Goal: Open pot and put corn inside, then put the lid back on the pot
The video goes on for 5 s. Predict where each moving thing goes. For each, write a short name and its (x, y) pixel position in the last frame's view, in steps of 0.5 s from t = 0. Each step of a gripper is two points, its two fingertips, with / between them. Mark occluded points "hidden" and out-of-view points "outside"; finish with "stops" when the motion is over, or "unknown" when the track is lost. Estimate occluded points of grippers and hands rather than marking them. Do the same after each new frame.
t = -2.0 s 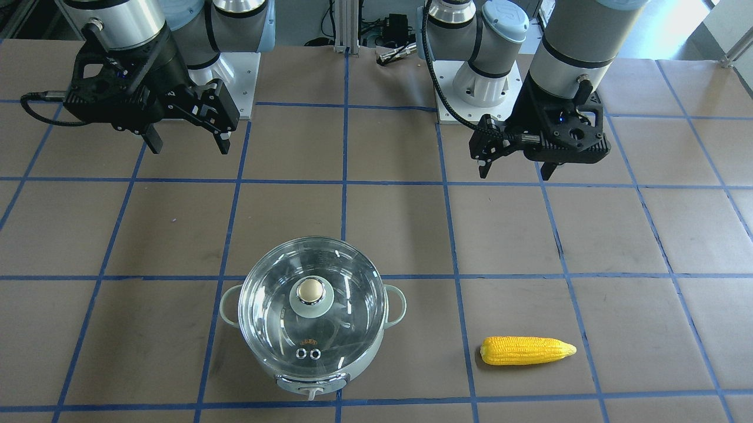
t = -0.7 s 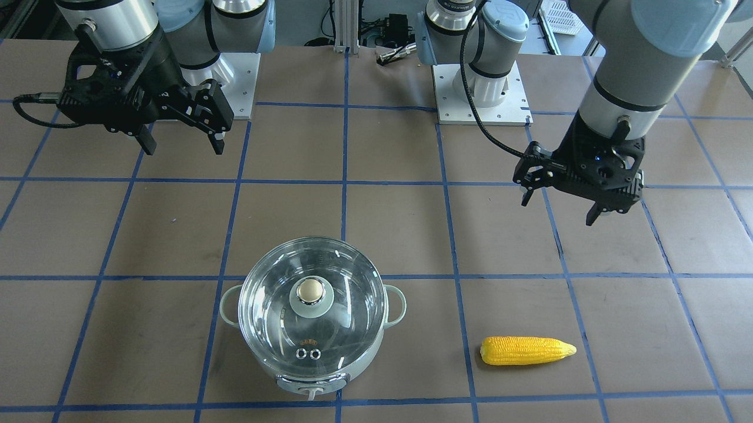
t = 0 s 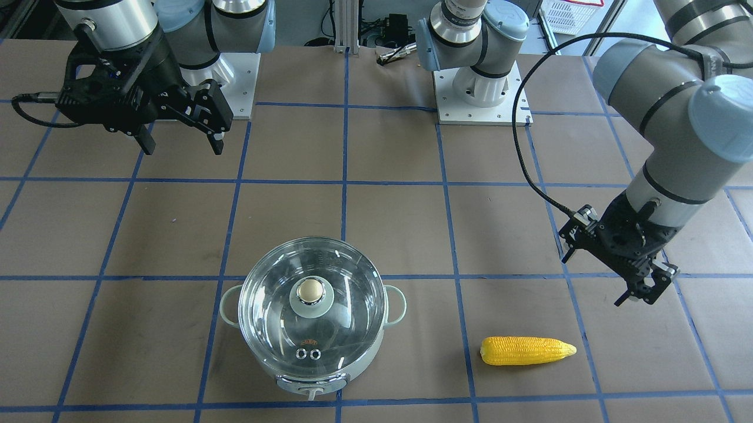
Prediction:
yellow corn cob: (526, 350) (526, 350) (526, 350) (526, 350) (526, 350) (526, 350) (528, 350) (528, 345) (528, 336) (522, 328) (506, 322)
robot's left gripper: (615, 300)/(567, 262) (568, 339)/(534, 295) (556, 361)/(529, 315) (548, 370)/(523, 326) (540, 372)/(517, 328) (534, 370)/(515, 332) (533, 363)/(521, 341) (565, 356)/(549, 334) (558, 344)/(544, 326) (516, 336)/(503, 318) (486, 325)/(473, 306)
robot's right gripper: (219, 154)/(155, 152) (218, 154)/(155, 152) (218, 154)/(155, 153) (216, 180)/(150, 179) (262, 260)/(200, 259) (322, 304)/(263, 300) (337, 310)/(281, 307) (332, 311)/(286, 308) (320, 311)/(294, 309) (309, 310)/(289, 309) (316, 312)/(288, 310)

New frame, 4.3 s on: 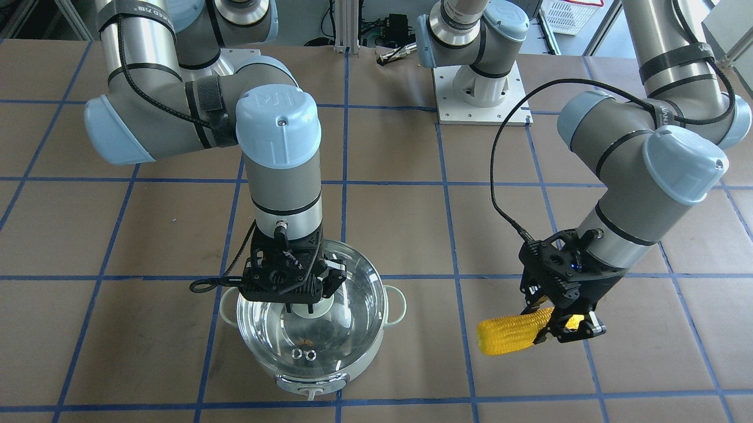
glass pot lid: (311, 307) (311, 306) (311, 306) (312, 305) (311, 305) (308, 301) (298, 288) (289, 274) (257, 239) (220, 202) (189, 171)
yellow corn cob: (528, 330) (513, 325) (497, 319) (483, 314) (494, 314) (501, 314) (500, 313) (499, 312) (450, 300) (393, 287) (343, 279)
robot's left gripper: (537, 341)/(523, 322) (490, 327)/(477, 308) (483, 326)/(472, 306) (483, 327)/(474, 307) (499, 329)/(489, 310) (506, 327)/(495, 308) (509, 327)/(497, 308) (506, 324)/(494, 305) (477, 318)/(465, 299) (391, 305)/(383, 286) (333, 290)/(330, 272)
robot's right gripper: (311, 310)/(289, 309) (311, 311)/(289, 310) (324, 310)/(287, 307) (329, 302)/(294, 299) (325, 299)/(294, 296) (324, 300)/(295, 297) (324, 295)/(294, 292) (310, 265)/(278, 263) (251, 198)/(216, 197) (220, 154)/(184, 153) (202, 154)/(166, 154)

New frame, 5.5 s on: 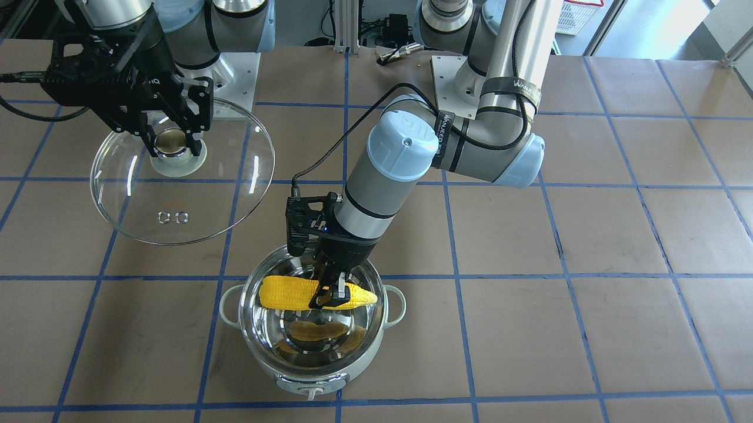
glass pot lid: (182, 172) (182, 172) (182, 172) (189, 182) (212, 215) (244, 244) (277, 272) (306, 296) (309, 300) stops
yellow corn cob: (316, 294) (313, 297) (312, 310) (311, 320) stops
robot's left gripper: (314, 307)/(312, 289) (310, 312)/(308, 293) (319, 314)/(304, 269) (362, 275)/(334, 230) (492, 269)/(443, 231) (544, 242)/(487, 229) (547, 203)/(493, 201) (569, 199)/(513, 202) (568, 193)/(513, 201) (553, 194)/(499, 199) (548, 193)/(495, 197)
robot's right gripper: (197, 153)/(160, 153) (197, 153)/(160, 153) (197, 153)/(160, 153) (197, 154)/(161, 155) (216, 192)/(179, 192) (273, 246)/(239, 245) (306, 286)/(275, 286) (321, 287)/(290, 288) (324, 292)/(294, 293) stops

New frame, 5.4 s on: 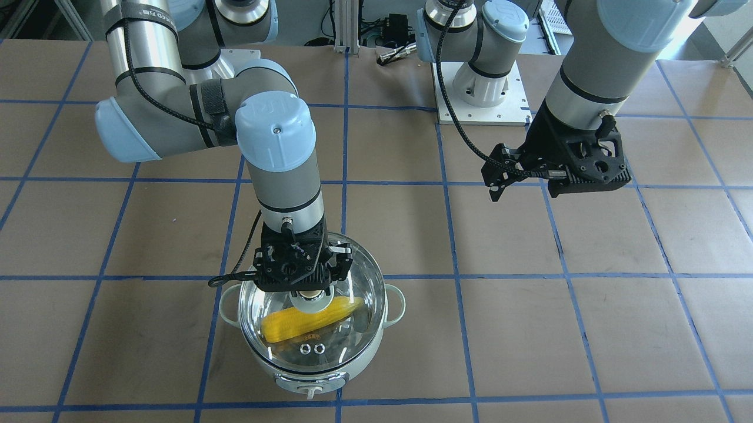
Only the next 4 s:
robot's right gripper: (325, 294)/(296, 295) (326, 296)/(296, 297) (326, 297)/(297, 298) (326, 296)/(296, 298) (329, 295)/(293, 296) (321, 270)/(262, 271) (226, 194)/(160, 188) (205, 127)/(139, 121) (207, 123)/(141, 117)

